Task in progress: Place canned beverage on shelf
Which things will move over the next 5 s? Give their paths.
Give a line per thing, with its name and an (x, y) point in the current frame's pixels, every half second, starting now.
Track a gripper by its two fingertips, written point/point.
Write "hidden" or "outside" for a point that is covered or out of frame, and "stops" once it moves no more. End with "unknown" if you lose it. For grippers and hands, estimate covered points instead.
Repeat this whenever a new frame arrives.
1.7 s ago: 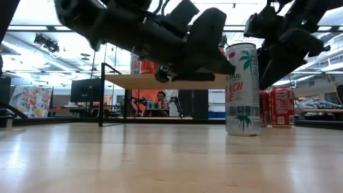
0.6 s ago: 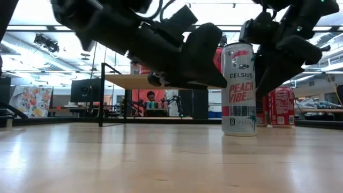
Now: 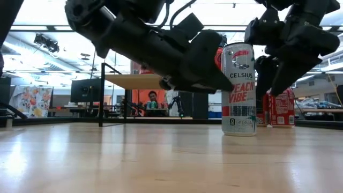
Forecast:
white Celsius Peach Vibe can: (238, 89) (239, 89) (240, 89) (241, 89) (242, 87) (239, 84) (232, 83) (215, 85) (197, 84) (168, 67) (135, 43)
robot's left gripper: (216, 92)/(232, 89) (221, 71)/(236, 63) (223, 39)/(237, 28) (231, 55)/(243, 41) (237, 60)/(248, 48) (247, 63)/(258, 53) (232, 56)/(239, 47) (222, 60)/(228, 51) (208, 55)/(213, 48) (169, 46)/(172, 35) (133, 23)/(133, 10)
robot's right gripper: (271, 97)/(256, 99) (271, 105)/(255, 106) (264, 100)/(250, 97) (265, 97)/(249, 94) (257, 86)/(241, 87) (256, 85)/(240, 87) (266, 85)/(249, 87) (269, 84)/(252, 87) (265, 74)/(249, 80) (262, 73)/(247, 79) (261, 73)/(246, 79)

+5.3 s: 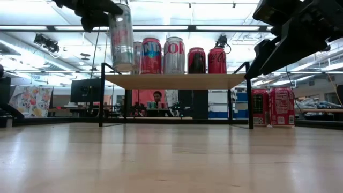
white Celsius Peach Vibe can: (122, 38) (126, 39) (129, 46) (131, 54) (131, 55) (130, 55) (130, 55) (130, 55) (130, 55) (130, 54) (128, 53)
robot's left gripper: (122, 23)/(123, 12) (124, 26)/(126, 17) (132, 37)/(134, 30) (134, 44)/(136, 38) (133, 38)/(135, 31) (127, 30)/(130, 24) (125, 35)/(129, 29) (127, 44)/(132, 39) (129, 47)/(134, 43) (131, 46)/(134, 42) (129, 47)/(132, 42)
robot's right gripper: (259, 74)/(245, 79) (250, 73)/(238, 78) (247, 73)/(234, 77) (249, 71)/(236, 75) (248, 70)/(235, 75) (247, 68)/(234, 74) (246, 66)/(233, 72) (247, 64)/(233, 70) stops

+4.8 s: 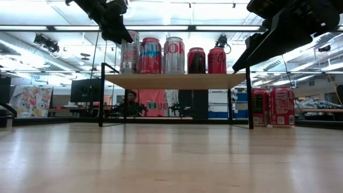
robot's left gripper: (130, 47)/(132, 43) (126, 45)/(128, 39) (125, 47)/(127, 40) (126, 45)/(128, 39) (130, 37)/(133, 31) (143, 5)/outside outside (155, 21)/(146, 8) (155, 22)/(147, 10) stops
robot's right gripper: (246, 63)/(233, 70) (246, 62)/(232, 69) (245, 61)/(232, 69) (245, 61)/(232, 68) (245, 61)/(232, 68) (245, 61)/(232, 68) (255, 72)/(247, 74) (276, 67)/(273, 67) (264, 81)/(268, 79) (273, 92)/(279, 90) (282, 98)/(286, 97)

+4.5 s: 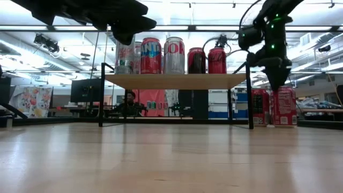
red Star Wars Coca-Cola can: (285, 107) (284, 105) (282, 103) (281, 101) (260, 99) (249, 99) (246, 99) (245, 99) (245, 99) (236, 99) (230, 100)
robot's right gripper: (273, 92)/(279, 90) (282, 98)/(286, 97) (282, 95)/(285, 95) (286, 87)/(279, 91) (271, 82)/(251, 85) (259, 81)/(233, 86) (240, 59)/(222, 63) (240, 44)/(227, 50) (261, 60)/(244, 63) (261, 90)/(241, 81) (244, 85)/(230, 73)

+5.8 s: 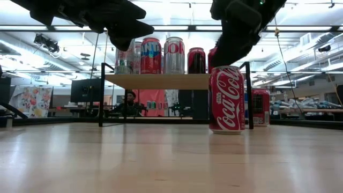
robot's right gripper: (211, 65)/(215, 70) (214, 75)/(219, 80) (234, 84)/(217, 85) (224, 67)/(208, 70) (210, 60)/(218, 67) (223, 81)/(229, 85) (239, 85)/(220, 85) (217, 66)/(210, 72) (206, 71)/(218, 75) (215, 89)/(217, 92) (227, 95)/(214, 93)

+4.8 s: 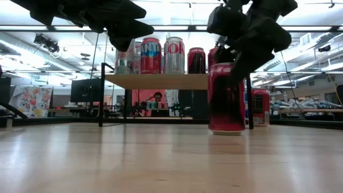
red Star Wars Coca-Cola can: (227, 99) (223, 101) (224, 101) (225, 101) (225, 101) (225, 101) (212, 72) (203, 44) (201, 45) (198, 53) (198, 54)
robot's left gripper: (152, 29)/(144, 14) (152, 29)/(144, 14) (152, 29)/(144, 14) (152, 29)/(144, 14) (152, 29)/(144, 14) (153, 32)/(145, 17) (150, 42)/(142, 28) stops
robot's right gripper: (227, 90)/(213, 91) (216, 70)/(208, 74) (216, 75)/(214, 74) (235, 86)/(229, 80) (220, 76)/(213, 76) (221, 106)/(213, 103) (212, 83)/(205, 84) (195, 37)/(192, 43) (196, 48)/(194, 52) (192, 53)/(190, 56) (193, 58)/(191, 58)

